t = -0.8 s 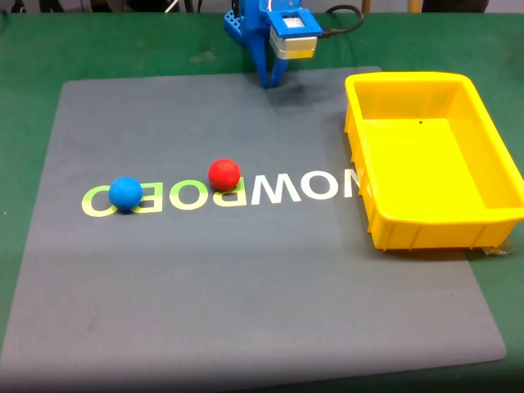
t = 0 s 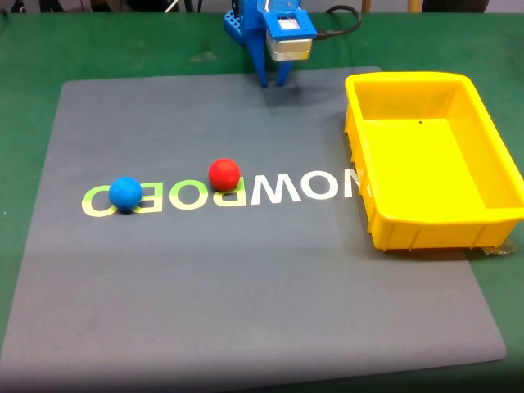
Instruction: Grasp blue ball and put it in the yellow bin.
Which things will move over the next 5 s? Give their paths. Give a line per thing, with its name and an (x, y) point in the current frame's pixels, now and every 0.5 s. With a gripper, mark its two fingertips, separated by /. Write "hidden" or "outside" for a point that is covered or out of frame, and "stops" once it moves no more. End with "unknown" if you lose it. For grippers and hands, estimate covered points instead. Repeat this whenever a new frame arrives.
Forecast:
blue ball: (125, 192) (125, 192) (125, 192) (125, 192) (125, 192) (124, 192) (116, 190) (123, 174) (266, 137) (413, 112) (447, 134)
blue robot gripper: (264, 87)/(279, 85) (210, 70)/(256, 76) (158, 87)/(221, 99) (117, 138)/(179, 152) (103, 166)/(163, 182) (93, 191)/(146, 206) (103, 199)/(130, 209) (110, 184)/(139, 194) (249, 152)/(281, 154) (398, 132)/(427, 124) (445, 122)/(483, 106)

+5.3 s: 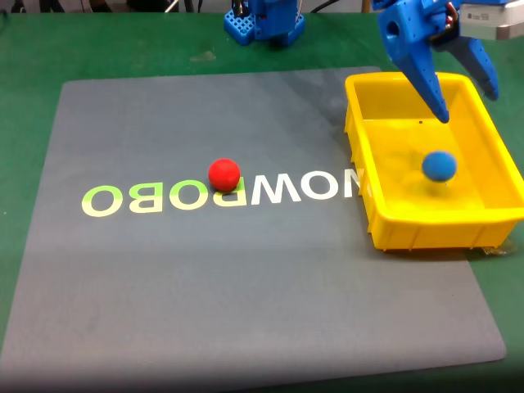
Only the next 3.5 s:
blue ball: (439, 166) (450, 159) (453, 159) stops
blue robot gripper: (445, 122)/(494, 100) (432, 80)/(488, 60) (382, 77)/(426, 61) (322, 82)/(350, 74) (262, 88)/(273, 86) (253, 88)/(261, 88) stops

